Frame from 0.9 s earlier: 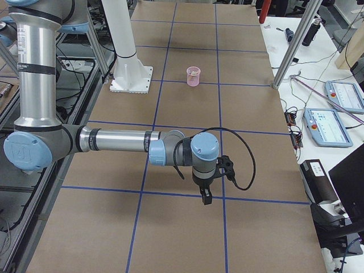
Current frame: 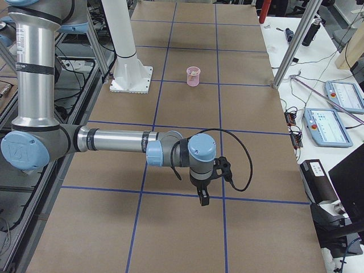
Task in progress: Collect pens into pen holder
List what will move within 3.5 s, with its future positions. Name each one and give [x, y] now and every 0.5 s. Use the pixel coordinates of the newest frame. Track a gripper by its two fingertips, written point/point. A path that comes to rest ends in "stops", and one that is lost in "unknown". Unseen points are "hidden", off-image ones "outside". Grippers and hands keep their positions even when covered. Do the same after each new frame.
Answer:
robot's right gripper: [197, 181]/[203, 201] [203, 175]/[206, 196] [203, 174]/[206, 194] [202, 174]/[205, 195] [202, 174]/[205, 194] [202, 174]/[205, 194] [201, 175]/[203, 195] [200, 176]/[202, 196]

